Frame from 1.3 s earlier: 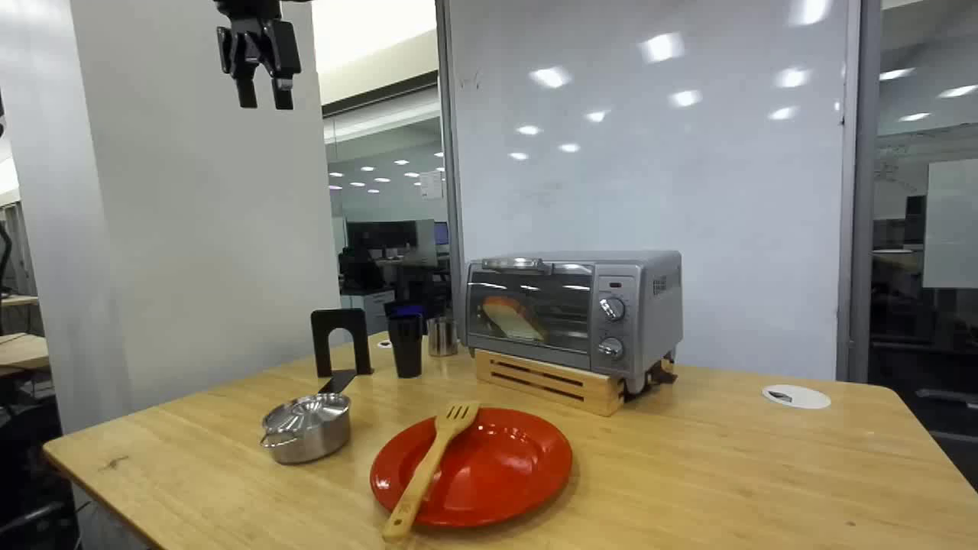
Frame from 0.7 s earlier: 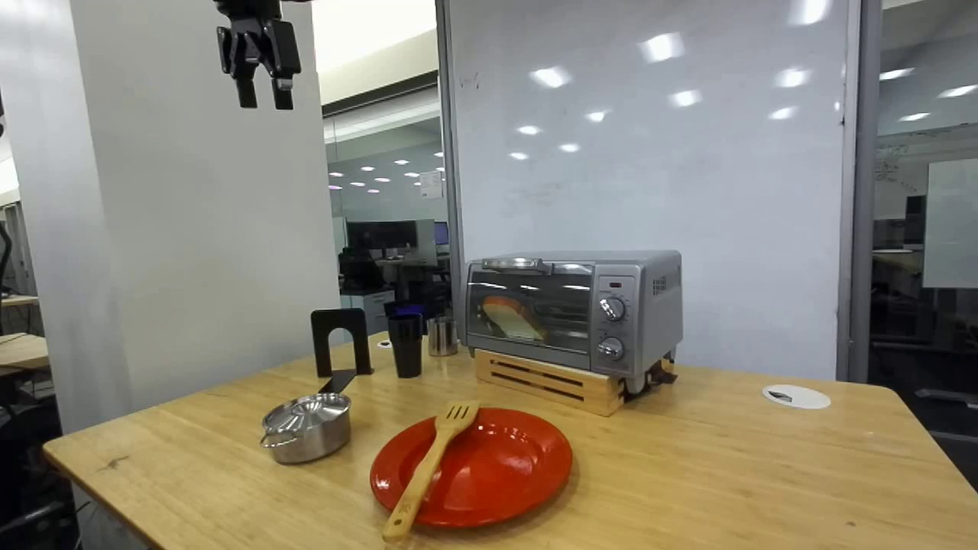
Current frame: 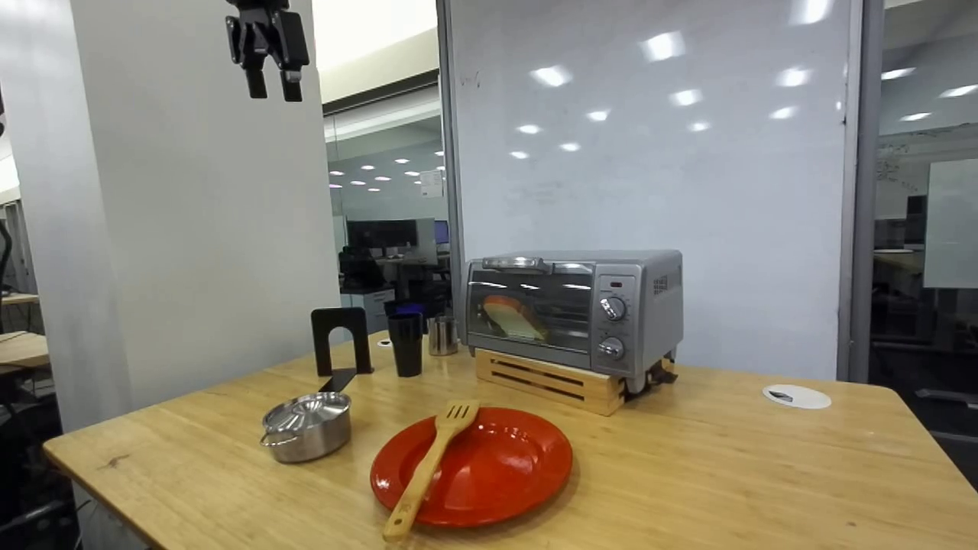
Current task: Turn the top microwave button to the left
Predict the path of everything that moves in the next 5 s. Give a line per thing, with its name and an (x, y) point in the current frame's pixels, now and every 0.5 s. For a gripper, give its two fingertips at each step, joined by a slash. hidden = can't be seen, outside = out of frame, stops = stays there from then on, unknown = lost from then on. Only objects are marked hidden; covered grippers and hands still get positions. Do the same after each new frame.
gripper: (291, 105)/(259, 102) (347, 71)/(320, 57) (436, 131)/(422, 95) (465, 210)/(463, 158) (489, 251)/(489, 194) (498, 277)/(497, 220) (498, 282)/(497, 226) (514, 289)/(520, 229) (558, 338)/(580, 274) (548, 332)/(582, 281) (561, 301)/(603, 259)

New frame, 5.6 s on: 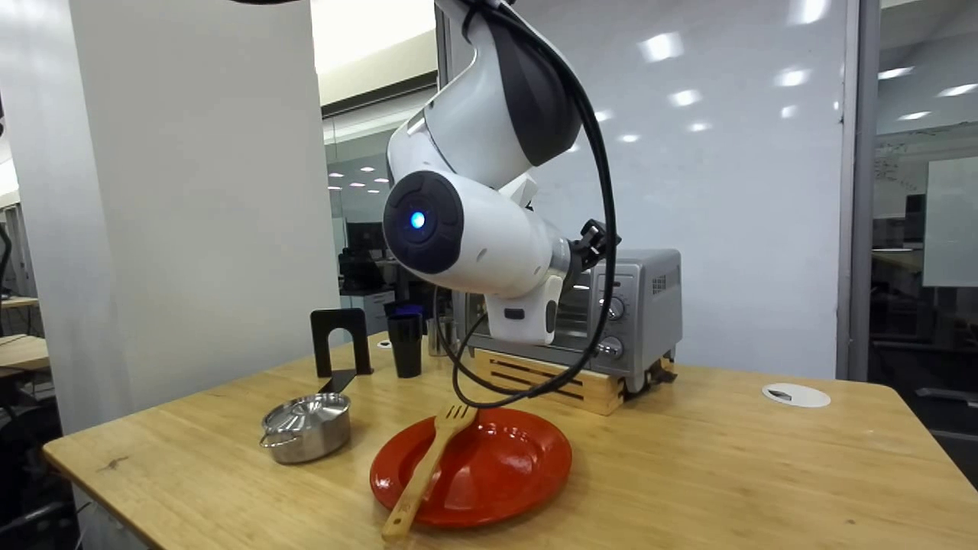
gripper: (562, 299)/(605, 258) (561, 300)/(604, 258) (564, 321)/(609, 288) (573, 328)/(619, 298) (573, 328)/(619, 297) (573, 328)/(619, 297) (573, 328)/(619, 297) (573, 328)/(619, 297) (570, 328)/(616, 297) (567, 326)/(612, 296) (572, 320)/(617, 290)

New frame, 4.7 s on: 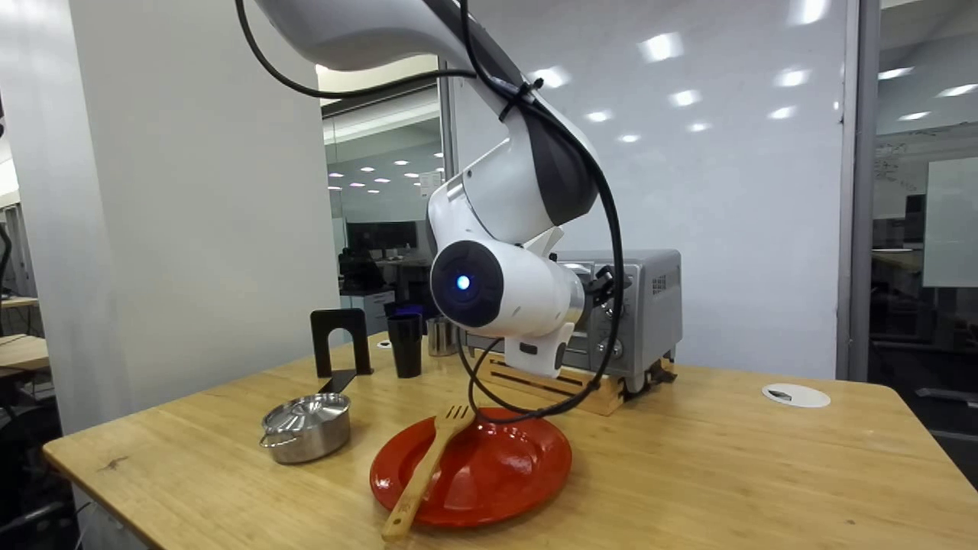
gripper: (569, 323)/(614, 293) (578, 319)/(621, 291) (600, 314)/(620, 301) (608, 310)/(620, 301) (608, 311)/(617, 300) (608, 312)/(613, 299) (597, 315)/(599, 301) (595, 315)/(596, 301) (596, 319)/(600, 293) (596, 312)/(600, 297) (594, 307)/(596, 301)

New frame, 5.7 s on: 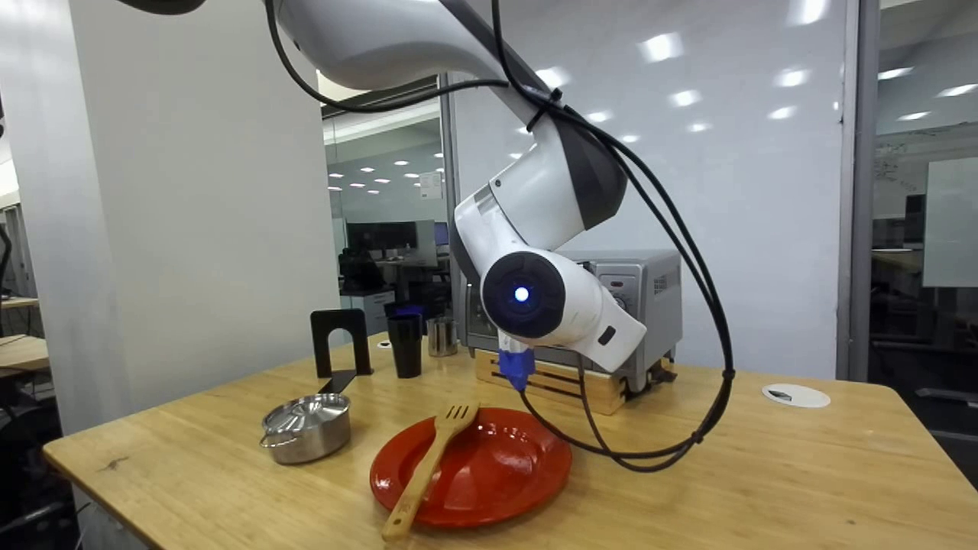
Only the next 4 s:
gripper: (595, 312)/(594, 306) (595, 313)/(593, 308) (582, 361)/(581, 335) (536, 357)/(544, 305) (498, 322)/(512, 268) (428, 306)/(446, 251) (328, 327)/(358, 274) (286, 290)/(321, 243) (284, 278)/(318, 231)

